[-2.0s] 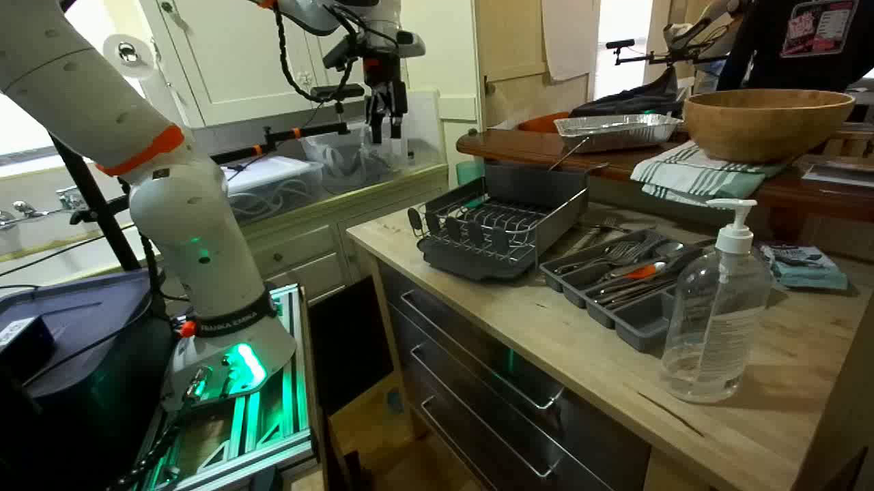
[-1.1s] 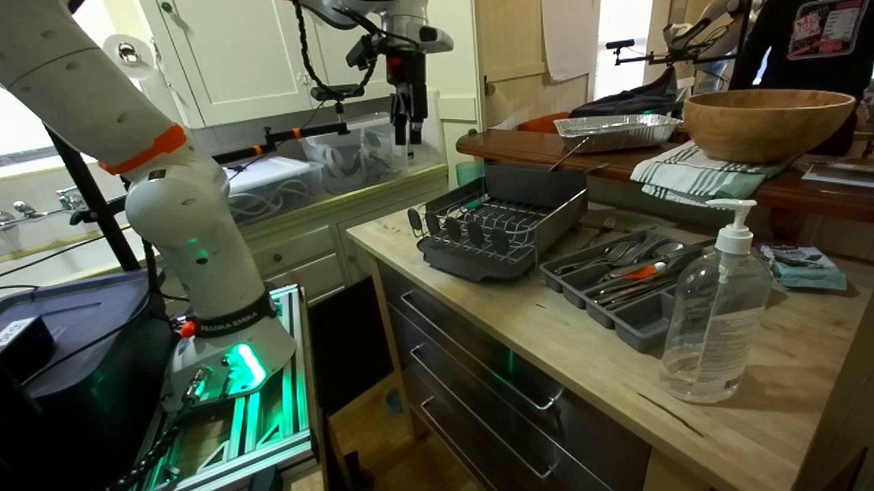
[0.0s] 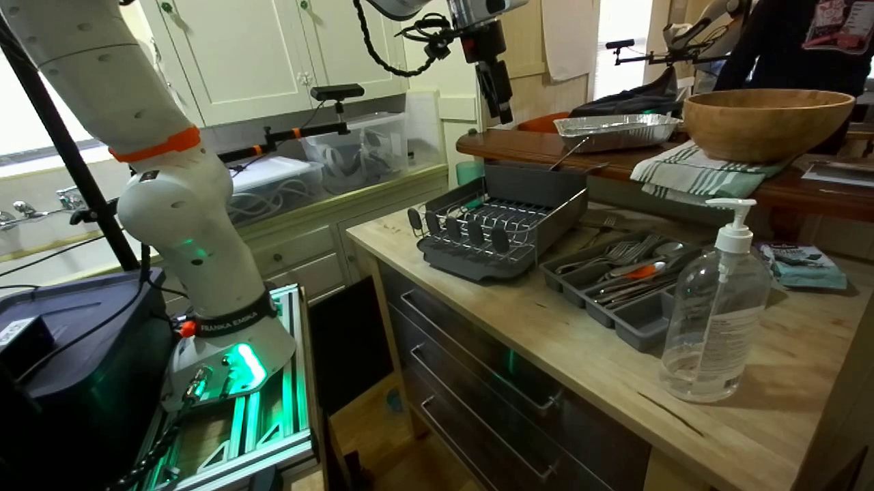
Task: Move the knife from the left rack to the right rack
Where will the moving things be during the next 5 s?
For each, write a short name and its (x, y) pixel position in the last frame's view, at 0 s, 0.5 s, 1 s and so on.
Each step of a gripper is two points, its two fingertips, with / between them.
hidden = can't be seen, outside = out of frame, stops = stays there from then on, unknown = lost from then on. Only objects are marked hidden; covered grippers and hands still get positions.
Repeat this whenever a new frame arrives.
silver table knife: (550, 168) (550, 168) (550, 168) (550, 168) (550, 168) (550, 168) (550, 167) (551, 164) (557, 145) (571, 104) (636, 97)
gripper: (508, 123)/(497, 118) (512, 120)/(500, 115) (531, 134)/(518, 123) (555, 140)/(540, 127) (564, 139)/(548, 126) (578, 147)/(561, 133) (585, 152)/(576, 144) (585, 141)/(584, 140) (583, 108)/(581, 107) (597, 62)/(595, 61) (666, 35)/(664, 36)

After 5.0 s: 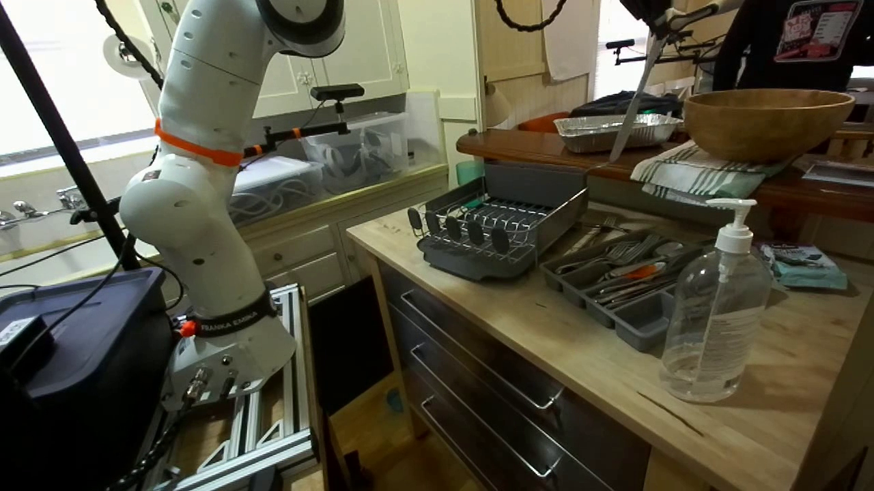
silver table knife: (636, 97) (656, 150) (623, 225) (589, 244) (581, 242) (589, 249) (598, 258) (609, 249) (630, 235) (646, 228) (654, 247)
gripper: (666, 35)/(664, 36) (706, 79)/(704, 80) (681, 175)/(678, 175) (644, 210)/(642, 209) (640, 208)/(637, 207) (651, 213)/(648, 213) (657, 220)/(654, 220) (664, 211)/(662, 211) (690, 183)/(688, 184) (701, 173)/(699, 174) (704, 193)/(702, 193)

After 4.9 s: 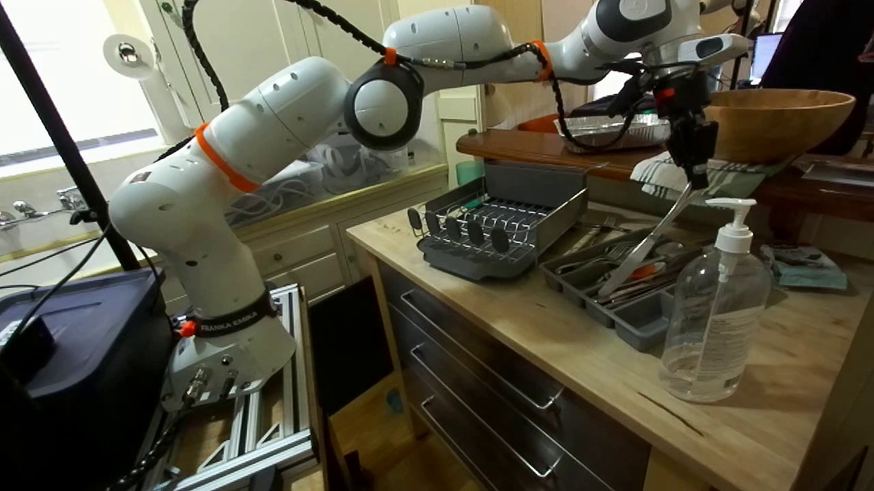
silver table knife: (647, 241) (672, 263) (698, 284) (714, 299) (714, 299) (715, 299) (716, 300) (722, 289) (728, 258) (714, 232) (706, 207)
gripper: (703, 188)/(701, 189) (695, 212)/(687, 215) (694, 207)/(676, 215) (678, 206)/(670, 217) (691, 252)/(667, 257) (697, 286)/(659, 289) (681, 312)/(656, 312) (669, 306)/(664, 307) (678, 249)/(677, 249) (666, 222)/(665, 222) (656, 202)/(655, 203)

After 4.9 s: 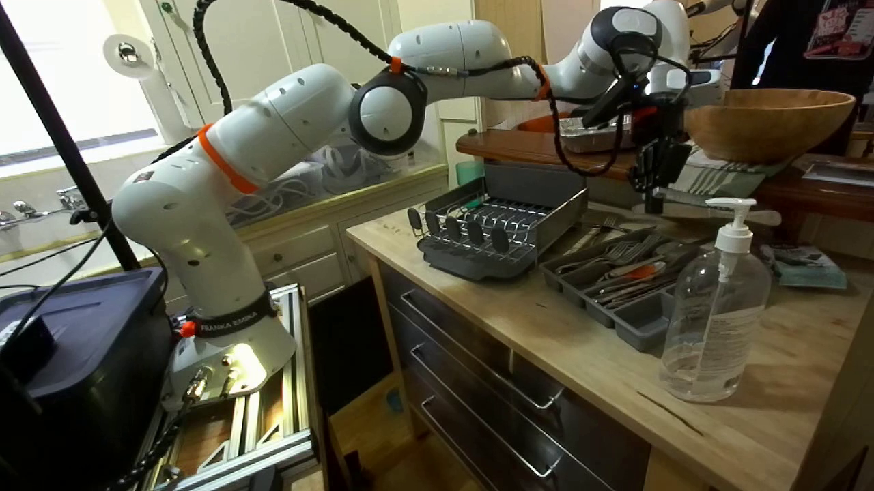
silver table knife: (706, 213) (705, 190) (681, 194) (673, 203) (672, 215) (678, 230) (693, 238) (702, 243) (692, 246) (682, 242) (671, 236)
gripper: (656, 213)/(655, 214) (655, 189)/(654, 190) (643, 195)/(642, 196) (658, 205)/(657, 206) (660, 223)/(659, 223) (661, 237)/(660, 237) (684, 248)/(683, 248) (689, 255)/(688, 254) (673, 258)/(672, 258) (669, 254)/(668, 254) (654, 242)/(653, 242)

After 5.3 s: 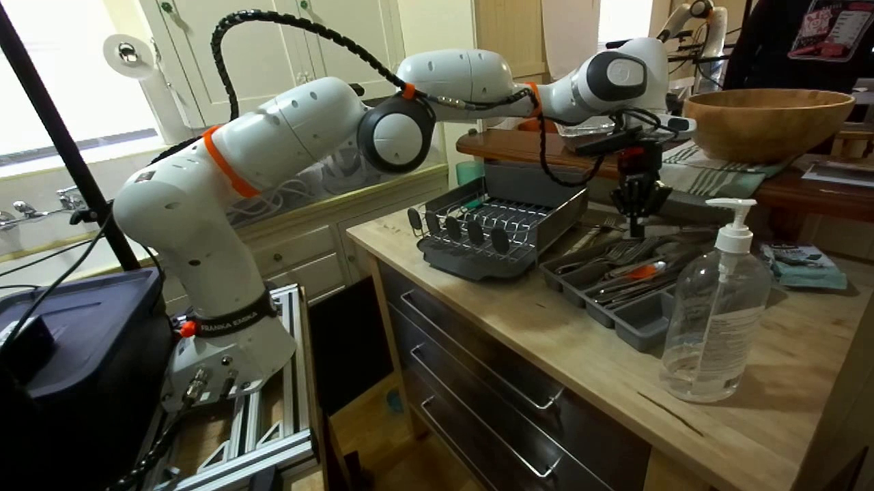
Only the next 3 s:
silver table knife: (664, 232) (652, 248) (631, 239) (632, 240) (637, 249) (630, 257) (635, 286)
gripper: (640, 237)/(639, 237) (619, 249)/(618, 249) (598, 228)/(597, 228) (609, 227)/(608, 228) (629, 234)/(628, 235) (617, 237)/(616, 238) (612, 235)/(602, 241)

